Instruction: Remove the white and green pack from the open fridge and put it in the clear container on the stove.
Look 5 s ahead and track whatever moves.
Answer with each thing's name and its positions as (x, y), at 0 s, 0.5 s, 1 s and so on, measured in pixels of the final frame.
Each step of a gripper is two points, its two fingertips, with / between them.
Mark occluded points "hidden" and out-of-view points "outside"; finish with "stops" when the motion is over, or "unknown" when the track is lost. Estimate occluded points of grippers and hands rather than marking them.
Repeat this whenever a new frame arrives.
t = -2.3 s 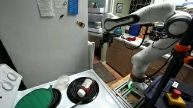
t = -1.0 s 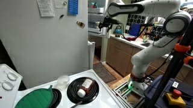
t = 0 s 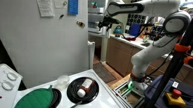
gripper: (107, 31)/(100, 31) (107, 20)/(100, 21) (107, 11)/(100, 14) (105, 8)/(97, 9) (105, 5)/(98, 5) (105, 5)/(97, 4) (101, 4)/(94, 2) (100, 4)/(93, 2) (98, 5)/(93, 3) (97, 3)/(96, 3) (98, 2)/(98, 2)

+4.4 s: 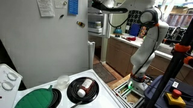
white, green and red food pack: hidden hidden hidden hidden (95, 1) (97, 2) (99, 4) (98, 9) (95, 15) (92, 22) (90, 27)
gripper: (97, 4)/(95, 3) (98, 2)/(98, 2) outside outside outside outside outside outside (95, 7)/(95, 7) (91, 15)/(91, 15) (87, 22)/(87, 21)

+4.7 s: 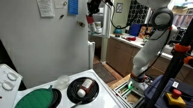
white, green and red food pack: (91, 24) (89, 28) (87, 31) (82, 37) (74, 50) (72, 60) (72, 62) (70, 64) (64, 69) (63, 72) (63, 73)
gripper: (90, 17)/(89, 17) (86, 23)/(86, 23) (84, 24)/(84, 24) (79, 29)/(79, 29) (71, 43)/(71, 43) (68, 53)/(68, 53) (68, 55)/(68, 54) (67, 57)/(67, 56) (61, 62)/(61, 62) (60, 64)/(60, 64) (60, 66)/(60, 66)

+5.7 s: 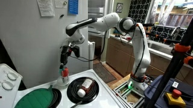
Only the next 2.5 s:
gripper: (62, 69)/(62, 69) (63, 72)/(62, 71) (64, 72)/(61, 69) (65, 66)/(61, 62) (74, 55)/(69, 53) (81, 44)/(76, 46)

